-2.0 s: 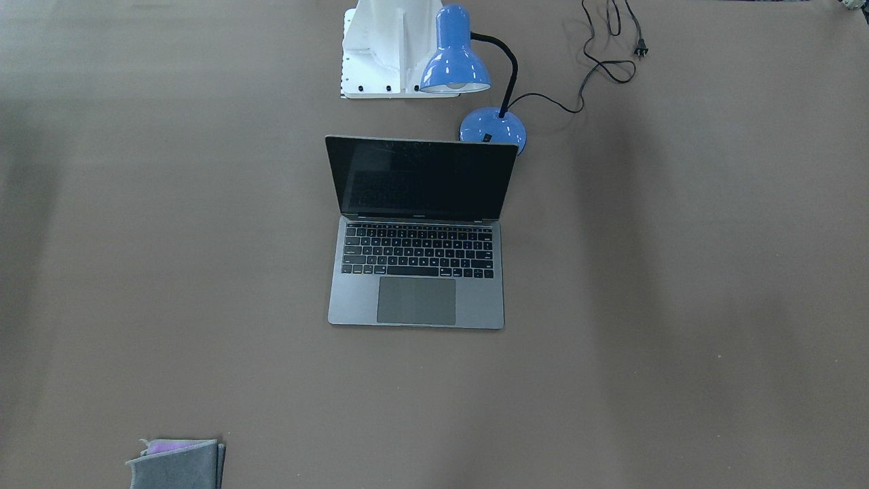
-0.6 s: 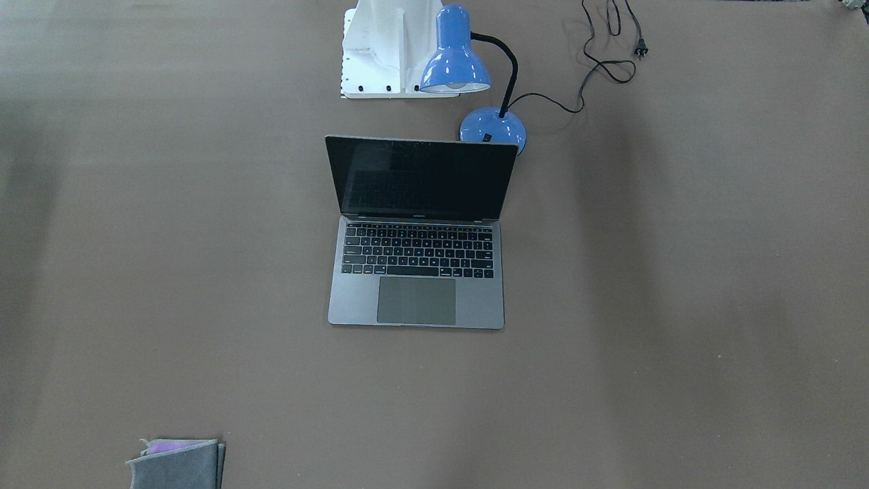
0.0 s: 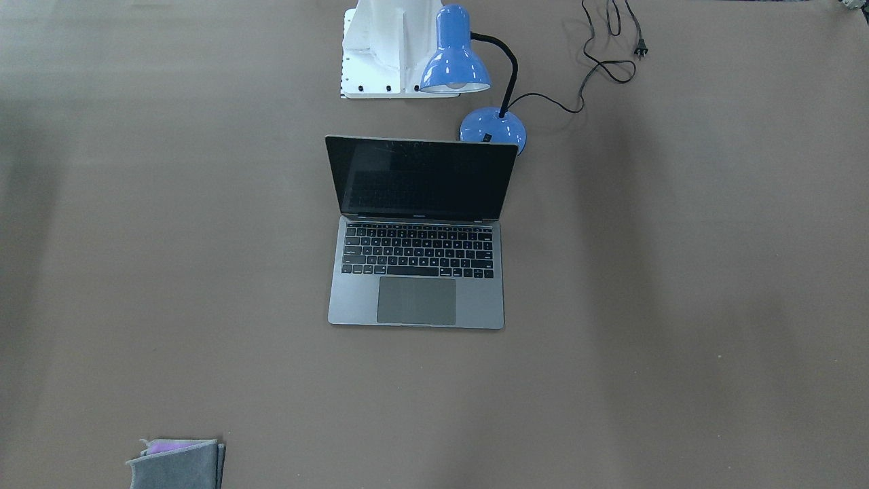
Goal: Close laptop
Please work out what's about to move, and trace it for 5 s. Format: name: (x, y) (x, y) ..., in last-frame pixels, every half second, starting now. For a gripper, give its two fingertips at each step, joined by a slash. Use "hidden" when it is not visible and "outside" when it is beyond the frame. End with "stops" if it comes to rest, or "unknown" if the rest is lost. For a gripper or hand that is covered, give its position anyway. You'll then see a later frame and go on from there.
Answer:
robot's left gripper: outside outside outside (861, 231)/(807, 231) (709, 215)/(667, 215) (623, 193)/(614, 192) (571, 171)/(571, 171) (524, 147)/(524, 147) (503, 137)/(503, 137) (490, 133)/(490, 133) (475, 134)/(475, 134)
robot's right gripper: outside outside outside outside (147, 199)/(94, 206) (236, 140)/(226, 142) (273, 111)/(273, 111) (307, 96)/(307, 96) (342, 98)/(342, 98) (368, 121)/(368, 121) (378, 145)/(378, 145)

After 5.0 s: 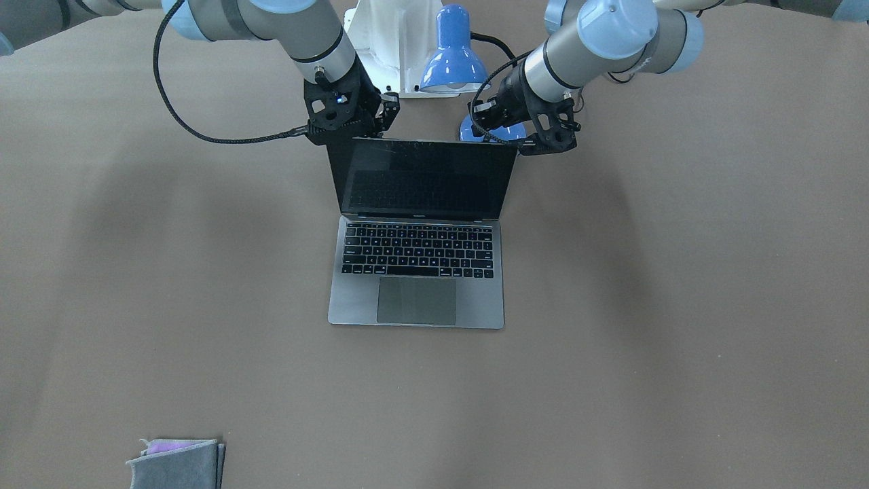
silver laptop: (420, 231) (420, 240) (420, 249) (419, 258) (418, 268) stops
robot's left gripper: (475, 134)/(475, 134) (465, 150)/(465, 150) (463, 169)/(463, 169) (456, 195)/(456, 195) (456, 230)/(456, 230) (453, 256)/(453, 256) (461, 280)/(461, 280) (462, 287)/(462, 287) (460, 292)/(460, 292) stops
robot's right gripper: (378, 145)/(378, 145) (375, 154)/(375, 154) (379, 175)/(379, 175) (383, 205)/(383, 205) (383, 242)/(383, 242) (384, 264)/(384, 264) (385, 275)/(385, 275) (386, 296)/(386, 296) (389, 299)/(389, 299) (392, 300)/(392, 300) (377, 308)/(377, 308)

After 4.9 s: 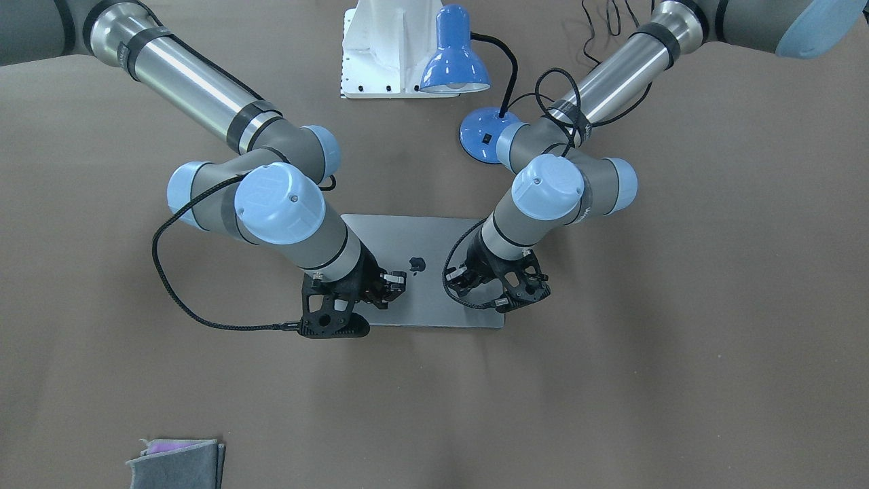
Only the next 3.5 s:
robot's left gripper: (458, 293)/(458, 293) (463, 285)/(451, 288) (597, 297)/(553, 300) (749, 269)/(699, 269) (839, 204)/(787, 198) outside/(858, 169) outside outside
robot's right gripper: (384, 304)/(384, 304) (343, 316)/(343, 316) (216, 329)/(182, 333) (71, 309)/(3, 319) outside outside outside outside

